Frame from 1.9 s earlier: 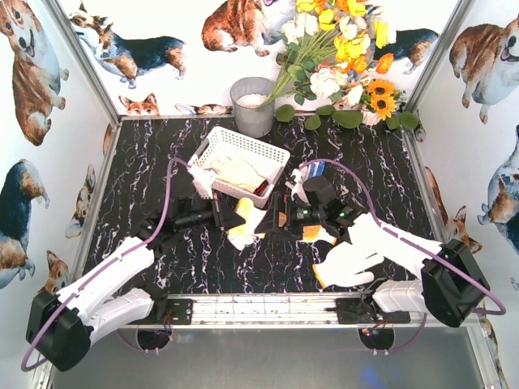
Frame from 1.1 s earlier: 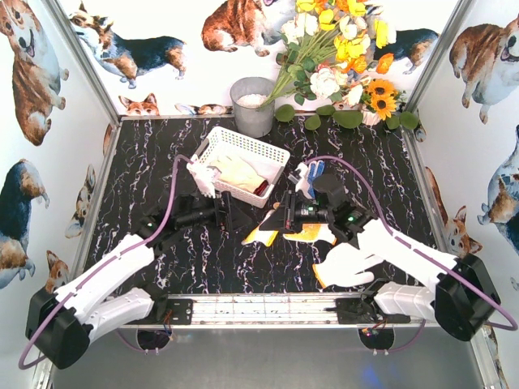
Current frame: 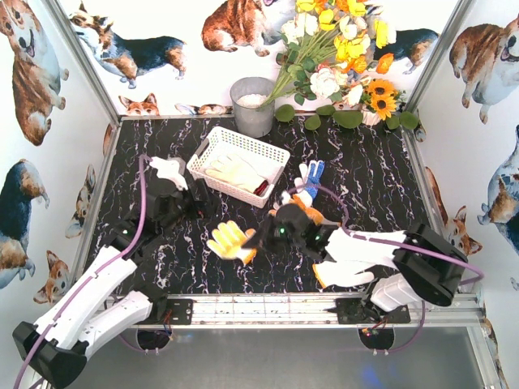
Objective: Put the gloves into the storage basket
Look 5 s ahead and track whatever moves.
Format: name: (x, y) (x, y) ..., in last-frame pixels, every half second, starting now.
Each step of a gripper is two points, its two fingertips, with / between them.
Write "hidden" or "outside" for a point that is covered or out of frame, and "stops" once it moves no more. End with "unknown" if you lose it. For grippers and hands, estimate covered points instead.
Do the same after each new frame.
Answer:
white glove with yellow palm: (233, 242) (255, 237) (287, 236) (276, 252) (257, 260) (257, 259) (254, 258) (251, 257) (249, 254) stops
robot's left gripper: (197, 200)/(221, 198) (196, 212)/(220, 209) (188, 212)/(213, 208) (162, 218)/(187, 206) (173, 217)/(198, 209) (210, 242)/(227, 239) (230, 255)/(239, 253) (235, 260)/(238, 259) (234, 262)/(240, 260) (208, 221)/(230, 218) (157, 185)/(182, 178)
robot's right gripper: (243, 246)/(244, 246) (266, 241)/(267, 241) (275, 238)/(276, 238) (253, 271)/(253, 271) (242, 282)/(259, 269) (282, 248)/(300, 254) (282, 254)/(290, 259) (272, 248)/(274, 249) (260, 237)/(261, 237) (268, 222)/(284, 226) (311, 203)/(330, 210)

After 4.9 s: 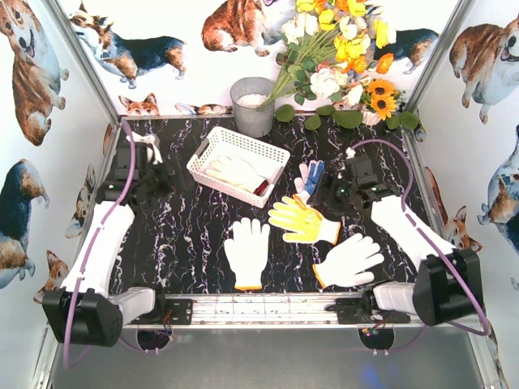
white glove with yellow palm: (303, 222) (303, 222) (302, 227) (295, 235) (293, 237) (291, 236) (287, 229) (283, 214) (290, 203) (292, 203) (280, 206)
robot's left gripper: (165, 188)/(190, 182) (145, 169)/(172, 163) (149, 190)/(175, 184) (150, 189)/(176, 184) (150, 189)/(176, 184) (150, 188)/(177, 183) (185, 204)/(207, 201) (228, 207)/(249, 217) (257, 198)/(274, 212) (269, 198)/(285, 212) (267, 188)/(267, 188)
robot's right gripper: (307, 202)/(326, 209) (314, 210)/(330, 218) (315, 220)/(330, 228) (296, 247)/(313, 253) (304, 251)/(318, 256) (307, 261)/(311, 262) (298, 244)/(298, 244) (289, 211)/(289, 211) (286, 194)/(286, 194) (287, 193)/(287, 193) (282, 193)/(282, 193)

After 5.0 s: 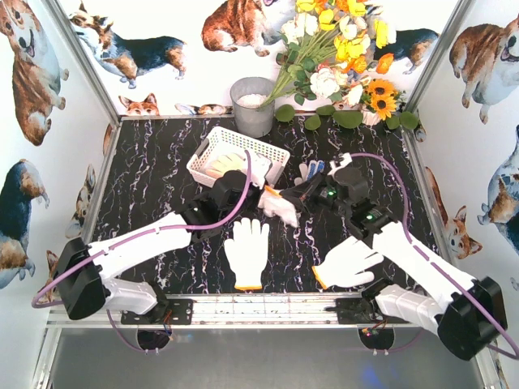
white glove with yellow palm: (279, 206) (254, 206) (253, 219) (256, 230) (257, 239) (256, 241) (254, 242) (253, 242) (252, 242) (252, 243) (251, 247)
robot's left gripper: (265, 187)/(265, 187) (237, 188)/(237, 188) (239, 219)/(239, 219) (245, 243)/(245, 243) (246, 268)/(248, 269) (234, 240)/(252, 245) (225, 222)/(240, 220) (230, 231)/(242, 228) (235, 233)/(240, 232) (237, 232)/(237, 232) (233, 232)/(233, 232)
robot's right gripper: (281, 194)/(281, 194) (258, 192)/(258, 192) (257, 219)/(257, 219) (254, 239)/(254, 239) (262, 265)/(262, 265) (267, 252)/(276, 256) (272, 240)/(281, 245) (269, 242)/(277, 246) (265, 237)/(271, 239) (268, 239)/(269, 240) (267, 246)/(268, 246)

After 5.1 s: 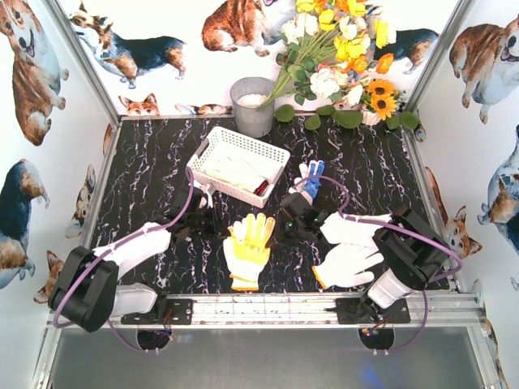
robot's left gripper: (232, 233)/(232, 233) (228, 238)/(228, 238) (225, 244)/(225, 244) stops
robot's right gripper: (267, 246)/(269, 247) (266, 244)/(267, 245) (264, 242)/(266, 243) (263, 243)/(264, 243) (264, 245)/(274, 247) (255, 247)/(266, 250) (258, 270)/(268, 274) (255, 276)/(262, 278) (252, 279)/(255, 280) stops

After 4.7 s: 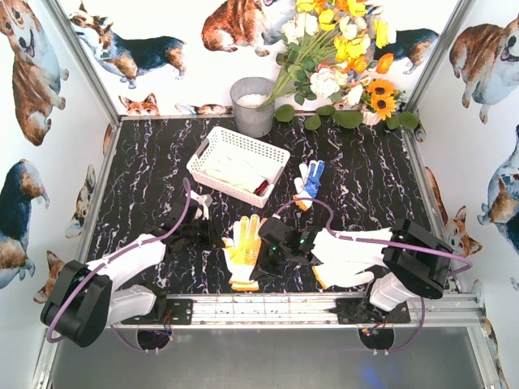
robot's left gripper: (226, 244)/(226, 244) (227, 243)/(227, 243) (229, 240)/(229, 240) (225, 239)/(228, 239) (216, 233)/(232, 230) (224, 261)/(238, 254) (229, 258)/(239, 253) (232, 255)/(237, 253) (229, 255)/(230, 255) (216, 251)/(226, 247) (234, 220)/(239, 218)
robot's right gripper: (251, 279)/(252, 279) (254, 281)/(255, 282) (256, 283)/(257, 283) (255, 284)/(259, 285) (252, 273)/(264, 277) (260, 267)/(269, 271) (265, 255)/(271, 258) (264, 255)/(266, 256) (262, 254)/(266, 256) (265, 244)/(276, 248) (268, 232)/(277, 237)

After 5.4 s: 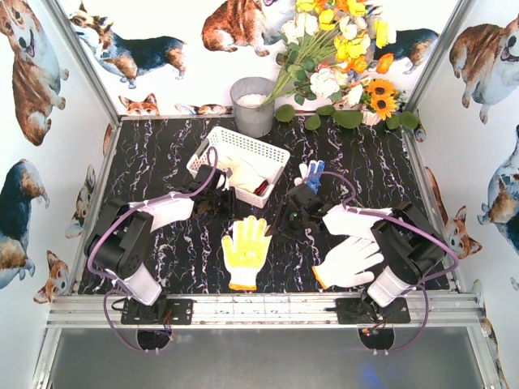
robot's left gripper: (240, 218)/(244, 217) (242, 219)/(243, 219) (243, 218)/(243, 218) (241, 214)/(241, 214) (236, 218)/(236, 218) (231, 220)/(237, 219) (223, 236)/(235, 234) (232, 275)/(240, 275) (232, 275)/(237, 275) (235, 278)/(235, 278) (235, 279)/(235, 279)
robot's right gripper: (267, 235)/(275, 239) (263, 234)/(271, 238) (263, 233)/(271, 238) (264, 233)/(272, 237) (264, 233)/(273, 237) (269, 234)/(281, 240) (260, 268)/(271, 271) (257, 275)/(265, 278) (249, 274)/(256, 276) (250, 275)/(253, 276) (251, 277)/(252, 277)

